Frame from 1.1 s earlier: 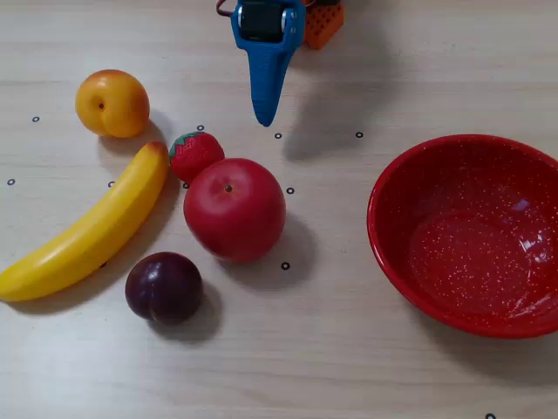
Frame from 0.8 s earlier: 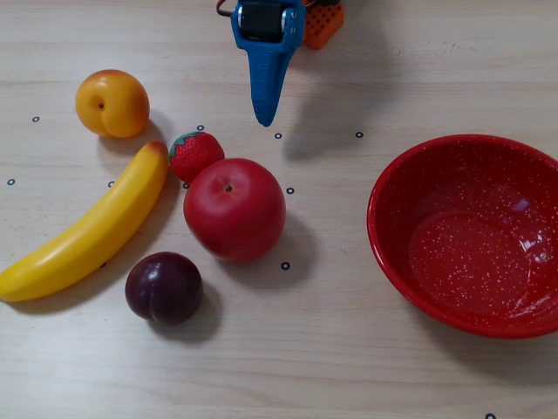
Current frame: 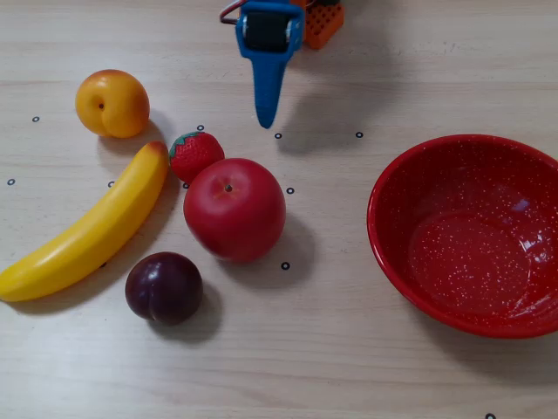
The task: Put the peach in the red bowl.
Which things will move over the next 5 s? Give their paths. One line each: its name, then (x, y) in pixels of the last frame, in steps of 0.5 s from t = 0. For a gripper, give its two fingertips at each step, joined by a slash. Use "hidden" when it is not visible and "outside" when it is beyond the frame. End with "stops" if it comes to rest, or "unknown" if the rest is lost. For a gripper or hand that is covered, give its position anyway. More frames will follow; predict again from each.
yellow-orange peach: (112, 104) (112, 104) (112, 104) (112, 104) (114, 100) (116, 93) (117, 92) (118, 90) (103, 73) (197, 33) (369, 43)
blue robot gripper: (267, 127)/(268, 121) (200, 78)/(203, 75) (121, 51)/(130, 48) (95, 76)/(115, 34) (99, 96)/(116, 45) (107, 121)/(121, 69) (109, 133)/(121, 75) (113, 134)/(123, 77) (95, 119)/(108, 61) (195, 71)/(200, 26) (389, 85)/(343, 44)

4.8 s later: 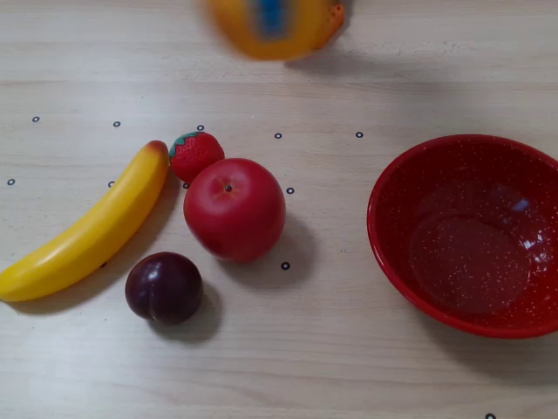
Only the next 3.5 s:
yellow-orange peach: (270, 5) (466, 106) (465, 220) (495, 273) (507, 248) (514, 241) (519, 235) (519, 235)
blue robot gripper: (272, 37)/(270, 2) (509, 154)/(416, 102) (527, 224)/(422, 164) (556, 183)/(425, 141) outside outside (259, 77)/(261, 73) (261, 110)/(262, 105)

